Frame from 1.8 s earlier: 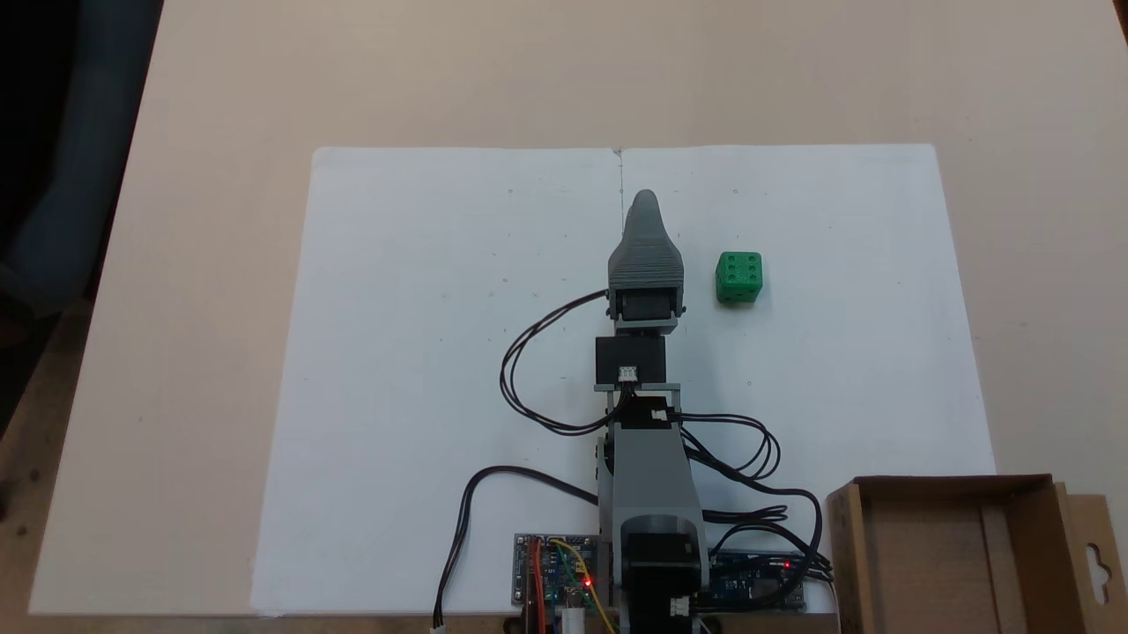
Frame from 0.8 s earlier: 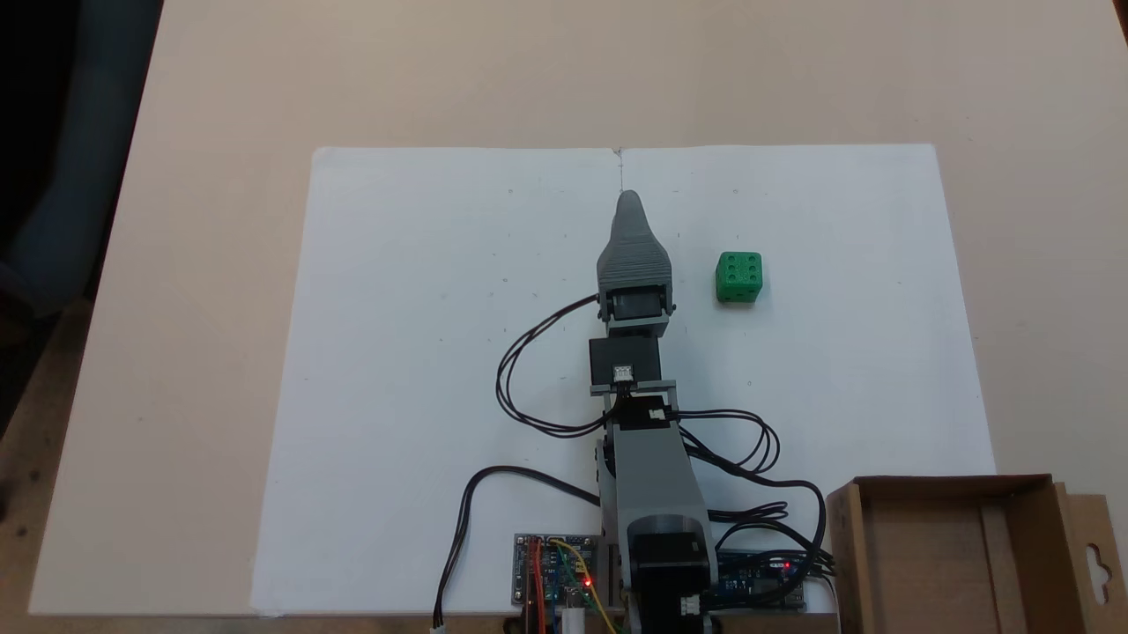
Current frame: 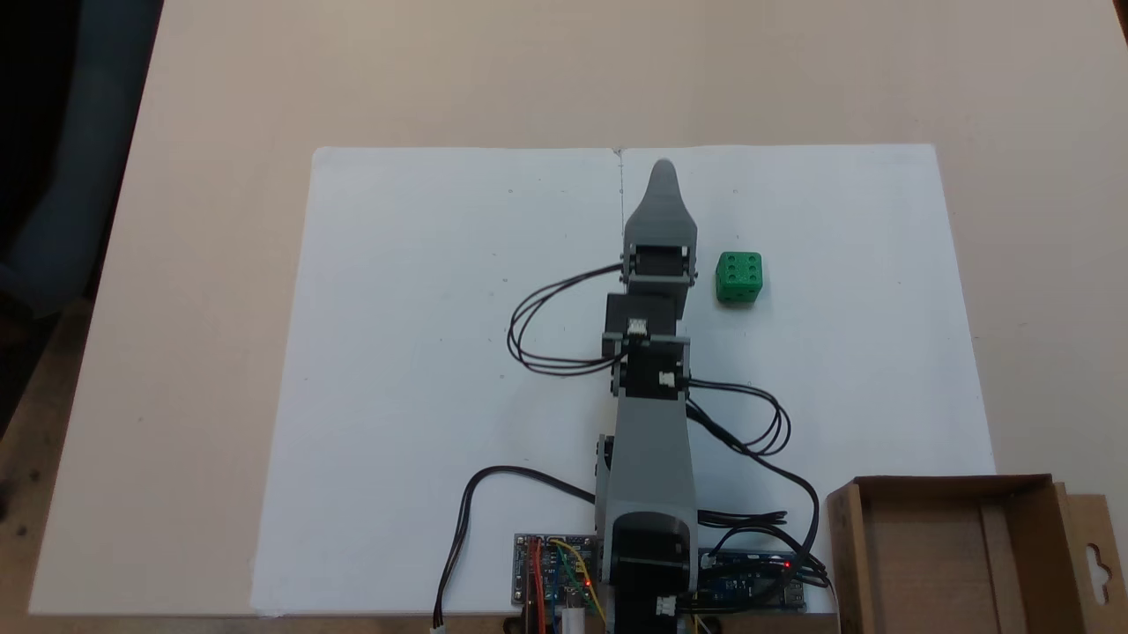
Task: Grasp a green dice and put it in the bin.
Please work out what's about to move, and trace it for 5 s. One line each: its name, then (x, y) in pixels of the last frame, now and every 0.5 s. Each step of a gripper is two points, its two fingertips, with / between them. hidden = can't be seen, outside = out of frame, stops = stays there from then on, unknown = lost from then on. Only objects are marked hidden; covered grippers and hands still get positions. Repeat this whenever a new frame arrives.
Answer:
gripper: (665, 144)/(656, 160) (701, 54)/(687, 107) (837, 149)/(792, 210) (842, 210)/(780, 249) (823, 176)/(765, 215) (816, 161)/(759, 200) (811, 158)/(758, 196) (816, 164)/(764, 200) (817, 166)/(766, 201) (810, 178)/(760, 213) (811, 175)/(762, 210)

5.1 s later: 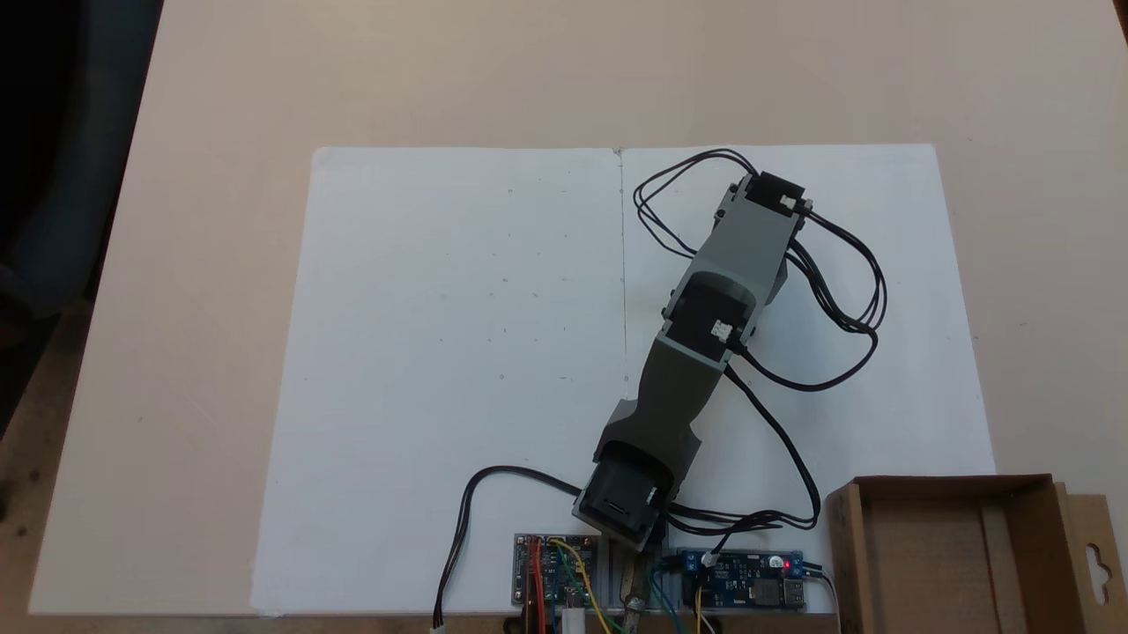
gripper: (814, 171)/(764, 205) (799, 193)/(774, 209) (850, 146)/(821, 163) (1070, 160)/(1025, 176) outside outside/(1122, 550) outside/(1120, 546) outside outside/(899, 59) outside/(657, 62) (639, 112)/(635, 156)

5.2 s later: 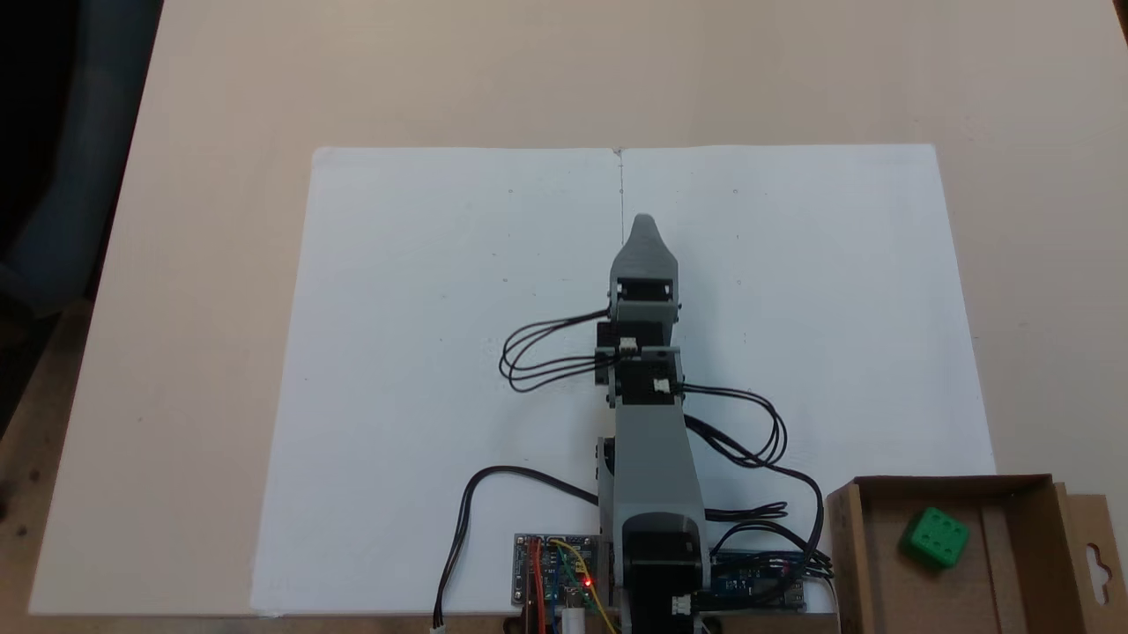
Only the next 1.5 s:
gripper: (633, 150)/(630, 190) (623, 195)/(618, 220) (633, 198)/(623, 207) (640, 213)/(628, 205)

